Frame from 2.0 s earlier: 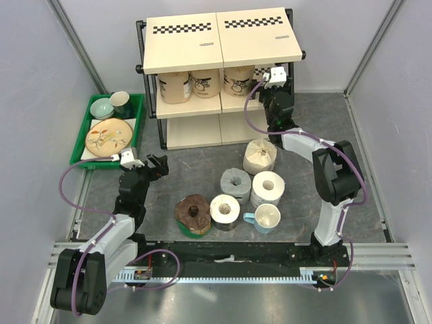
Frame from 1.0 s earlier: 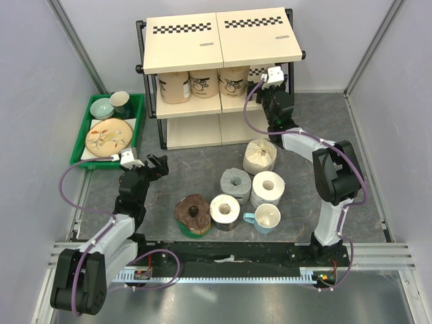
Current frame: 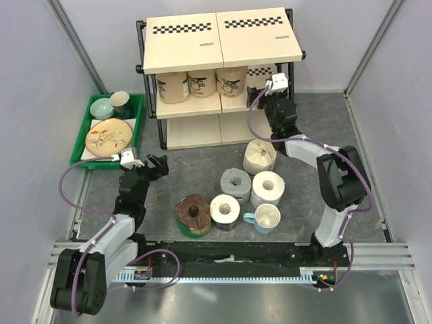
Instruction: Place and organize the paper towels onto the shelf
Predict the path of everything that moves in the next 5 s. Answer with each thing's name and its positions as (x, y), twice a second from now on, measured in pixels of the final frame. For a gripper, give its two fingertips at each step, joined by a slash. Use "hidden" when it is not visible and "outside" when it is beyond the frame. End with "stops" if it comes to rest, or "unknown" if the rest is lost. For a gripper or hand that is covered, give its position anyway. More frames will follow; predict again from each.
white dotted paper roll: (267, 190) (267, 190) (267, 190) (267, 190) (267, 190) (267, 190) (267, 190) (267, 190) (267, 190) (279, 166) (282, 129)
robot's right gripper: (249, 88)/(270, 83) (260, 96)/(283, 94) (255, 127)/(277, 128) (260, 151)/(281, 154) (264, 161)/(286, 164) (272, 172)/(294, 176) (272, 184)/(292, 188) (270, 187)/(287, 190) (274, 186)/(282, 188) (291, 167)/(299, 170) (291, 130)/(300, 132)

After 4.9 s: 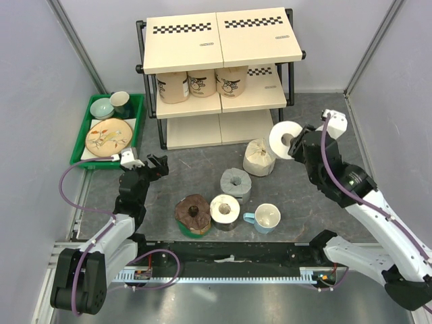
white dotted paper roll: (284, 140) (278, 101) (271, 85) (265, 82) (264, 79) (263, 79) (264, 79) (264, 80) (263, 78) stops
robot's right gripper: (293, 140)/(302, 143) (286, 97)/(295, 100) (274, 84)/(282, 86) (274, 80)/(282, 82) (273, 78)/(281, 80) (273, 77)/(281, 80) (274, 76)/(282, 78) (274, 77)/(283, 79) (271, 76)/(285, 80) (270, 75)/(286, 80) (277, 99)/(294, 105)

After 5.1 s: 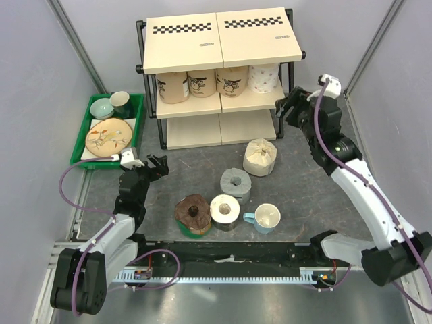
cream wrapped roll: (260, 157) (260, 157) (260, 157) (258, 156) (258, 156) (258, 156) (257, 155) (251, 136) (217, 140) (195, 134) (188, 132)
robot's right gripper: (278, 102)/(294, 108) (270, 152)/(286, 158) (266, 155)/(281, 161) (264, 153)/(279, 159) (265, 147)/(280, 153) (263, 149)/(277, 155) (264, 152)/(272, 154) (261, 133)/(269, 136) (225, 135)/(232, 136) (201, 130)/(208, 130) (194, 128)/(202, 128)

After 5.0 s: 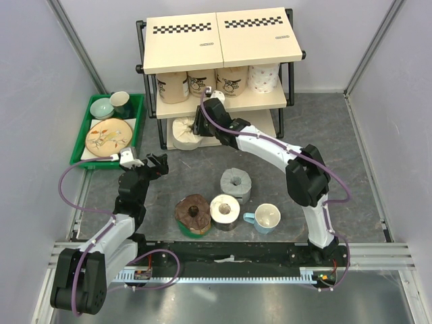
robot's left gripper: (147, 159)/(165, 154) (147, 159)/(165, 154) (147, 158)/(165, 154) (147, 158)/(165, 154) (147, 158)/(165, 154) (147, 158)/(165, 154) (147, 158)/(165, 154) (148, 158)/(166, 154) (162, 153)/(178, 152) (183, 150)/(202, 151) (179, 146)/(198, 145)
robot's right gripper: (194, 128)/(201, 128) (189, 127)/(196, 127) (187, 124)/(194, 125) (188, 128)/(195, 127) (187, 127)/(195, 126) (186, 124)/(198, 124) (187, 127)/(200, 126) (196, 123)/(211, 122) (246, 155)/(260, 155) (263, 164)/(276, 165) (265, 165)/(279, 167)

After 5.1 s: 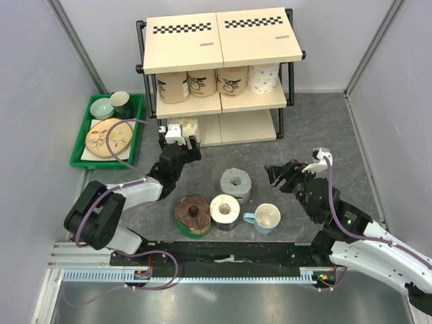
robot's left gripper: (179, 145)/(198, 144) (178, 143)/(197, 141) (177, 139)/(196, 137) (175, 137)/(193, 134) (173, 136)/(192, 133) (166, 139)/(185, 135) (164, 171)/(183, 166) (164, 195)/(183, 190) (164, 208)/(183, 203) (170, 210)/(188, 207) (174, 213)/(193, 211)
robot's right gripper: (265, 166)/(279, 168) (267, 167)/(280, 169) (266, 169)/(280, 170) (266, 169)/(280, 171) (266, 169)/(280, 171) (267, 170)/(281, 171) (265, 171)/(279, 174) (265, 172)/(279, 175) stops

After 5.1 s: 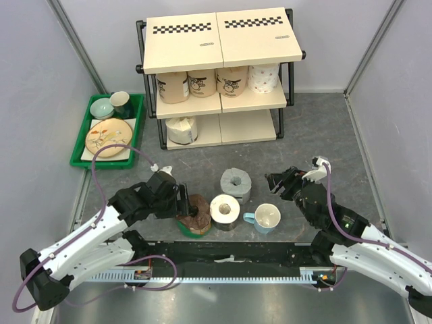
brown and green wrapped roll: (193, 215) (193, 213) (190, 193) (201, 164) (208, 145) (212, 131) (211, 129) (209, 127) (210, 125) stops
robot's left gripper: (173, 213)/(192, 211) (181, 209)/(187, 209) (177, 192)/(183, 191) (191, 163)/(197, 162) (207, 137)/(213, 137) (203, 132)/(209, 131) (204, 127)/(209, 126) (201, 127)/(207, 126) (198, 128)/(209, 126) (195, 125)/(210, 123) (191, 124)/(207, 120)

